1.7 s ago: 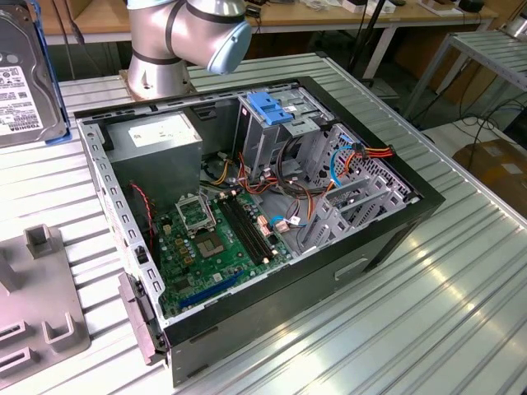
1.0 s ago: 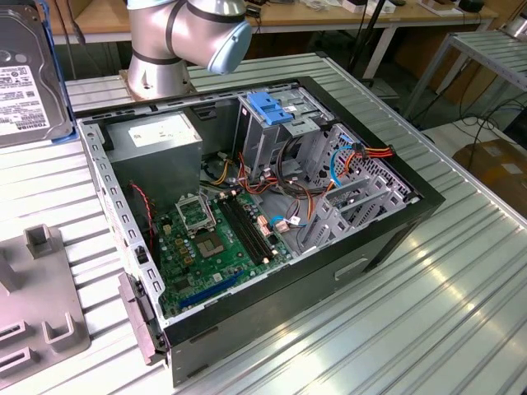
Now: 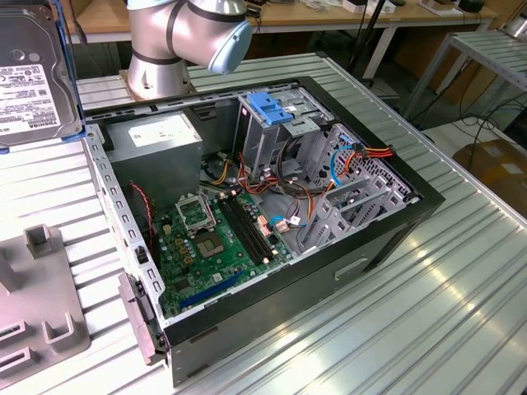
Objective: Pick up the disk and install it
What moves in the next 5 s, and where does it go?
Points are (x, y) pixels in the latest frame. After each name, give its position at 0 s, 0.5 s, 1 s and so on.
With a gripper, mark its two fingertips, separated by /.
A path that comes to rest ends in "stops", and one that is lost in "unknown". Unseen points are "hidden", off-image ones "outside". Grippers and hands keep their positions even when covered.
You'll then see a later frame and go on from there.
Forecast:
hard disk in blue caddy: (21, 74) (27, 73) (32, 73) (39, 72) (45, 72) (50, 71) (56, 71) (61, 71) (67, 71) (73, 70) (79, 70)
gripper: outside outside outside outside outside outside outside (4, 35)/(8, 51) (11, 35)/(15, 50) (19, 35)/(24, 50) (27, 34)/(32, 50)

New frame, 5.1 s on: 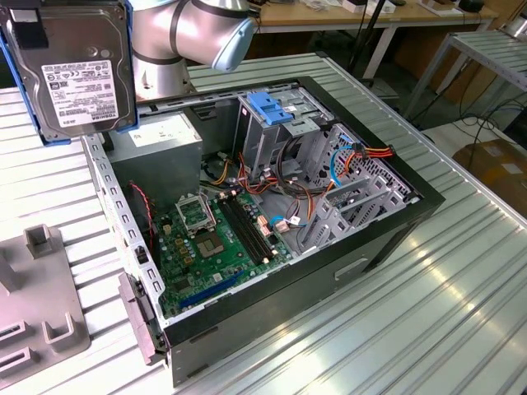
hard disk in blue caddy: (80, 70) (85, 70) (93, 70) (101, 69) (110, 69) (119, 68) (126, 69) (133, 69) (140, 69) (143, 69) (147, 70)
gripper: (28, 34)/(33, 50) (38, 34)/(43, 49) (44, 34)/(50, 49) (56, 34)/(62, 48) (76, 33)/(83, 47) (83, 33)/(90, 47) (89, 34)/(96, 48) (98, 34)/(106, 47) (105, 35)/(113, 48) (108, 35)/(116, 48) (113, 36)/(120, 49)

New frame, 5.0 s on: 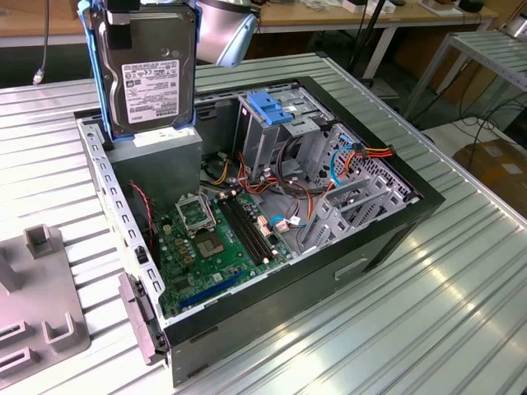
hard disk in blue caddy: (147, 70) (155, 73) (166, 75) (179, 77) (179, 77) (180, 77) (181, 77) (183, 79) (185, 81) stops
gripper: (113, 36)/(120, 49) (121, 39)/(129, 52) (131, 41)/(140, 54) (149, 43)/(158, 56) (150, 43)/(159, 55) (150, 43)/(159, 55) (150, 43)/(159, 56) (152, 46)/(162, 59) (153, 48)/(163, 61) stops

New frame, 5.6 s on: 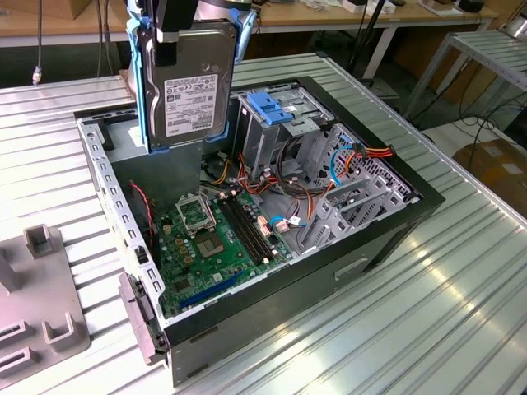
hard disk in blue caddy: (189, 85) (191, 86) (193, 87) (195, 88) (197, 89) (200, 90) (204, 92) (207, 93) (210, 95) stops
gripper: (156, 52)/(165, 65) (157, 52)/(166, 66) (158, 54)/(167, 67) (160, 54)/(170, 68) (166, 54)/(176, 67) (171, 54)/(181, 67) (175, 58)/(185, 71) (177, 61)/(188, 74) (179, 62)/(189, 76) stops

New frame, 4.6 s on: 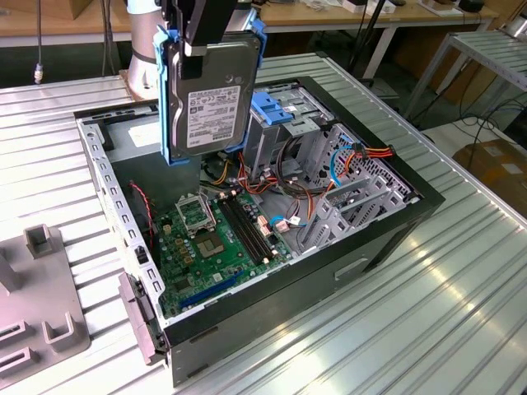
hard disk in blue caddy: (212, 96) (212, 97) (213, 97) (214, 98) (214, 98) (215, 99) (216, 99) (217, 100) (219, 100) (221, 101) (223, 102)
gripper: (180, 63)/(191, 77) (181, 64)/(192, 78) (182, 65)/(193, 78) (183, 65)/(194, 79) (184, 65)/(195, 79) (185, 66)/(196, 80) (186, 66)/(197, 80) (187, 67)/(198, 80) (188, 67)/(199, 81) (190, 67)/(201, 81) (192, 68)/(203, 81)

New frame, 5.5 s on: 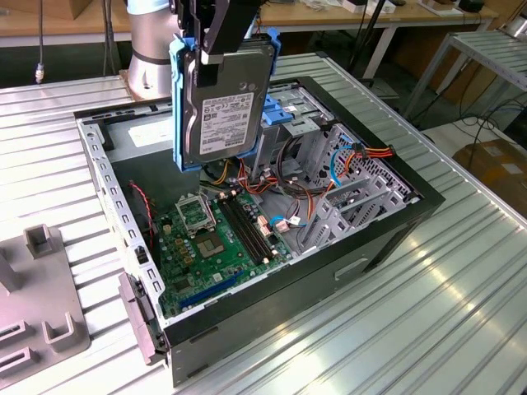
hard disk in blue caddy: (226, 104) (229, 107) (232, 109) (236, 112) (239, 114) (243, 115) (246, 115) (249, 116) (249, 117) (258, 123) (267, 130)
gripper: (195, 71)/(206, 85) (199, 77)/(211, 92) (203, 81)/(214, 95) (206, 81)/(217, 96) (210, 81)/(222, 96) (214, 82)/(227, 96) (218, 83)/(231, 97) (220, 84)/(232, 98) (220, 85)/(233, 99) (227, 92)/(240, 107) (240, 98)/(254, 113)

